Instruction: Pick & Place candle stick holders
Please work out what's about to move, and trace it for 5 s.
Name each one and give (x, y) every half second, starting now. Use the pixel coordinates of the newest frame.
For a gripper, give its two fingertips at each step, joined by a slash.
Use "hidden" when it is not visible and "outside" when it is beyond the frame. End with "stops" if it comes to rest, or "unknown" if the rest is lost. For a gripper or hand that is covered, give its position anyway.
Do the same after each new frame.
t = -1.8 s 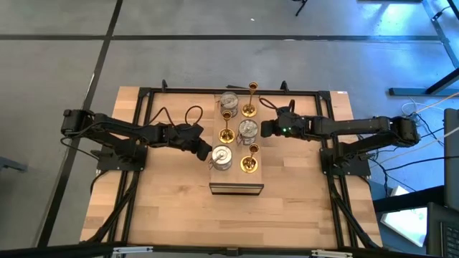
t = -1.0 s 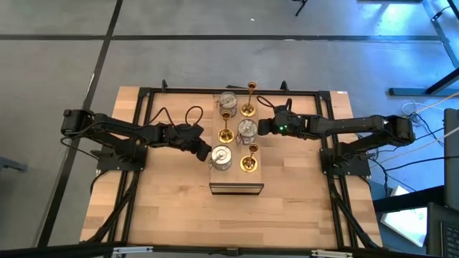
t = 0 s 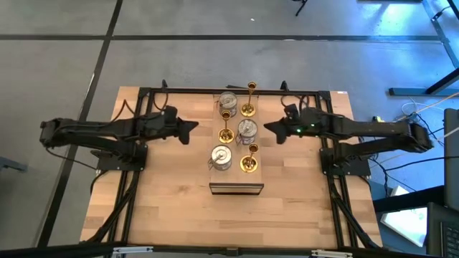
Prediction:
robot's left gripper: (199, 124)/(199, 124) (199, 128)/(199, 128) (200, 136)/(200, 136) (201, 139)/(201, 139) (200, 142)/(200, 142) (200, 141)/(200, 141) (200, 142)/(200, 142) (200, 142)/(200, 142) (200, 144)/(200, 144) (198, 141)/(198, 141) (189, 140)/(189, 140)
robot's right gripper: (263, 124)/(263, 124) (282, 142)/(282, 142) (290, 145)/(290, 145) (284, 163)/(284, 163) (287, 153)/(287, 153) (290, 148)/(290, 148) (293, 145)/(293, 145) (289, 142)/(289, 142) (288, 137)/(288, 137) stops

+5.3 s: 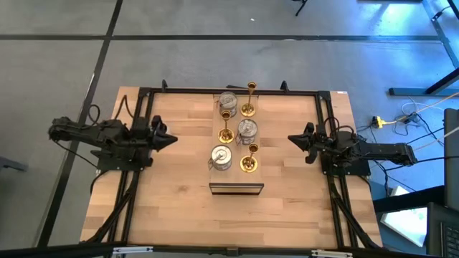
robot's left gripper: (179, 140)/(179, 140) (173, 145)/(173, 145) (178, 149)/(178, 149) (181, 159)/(181, 159) stops

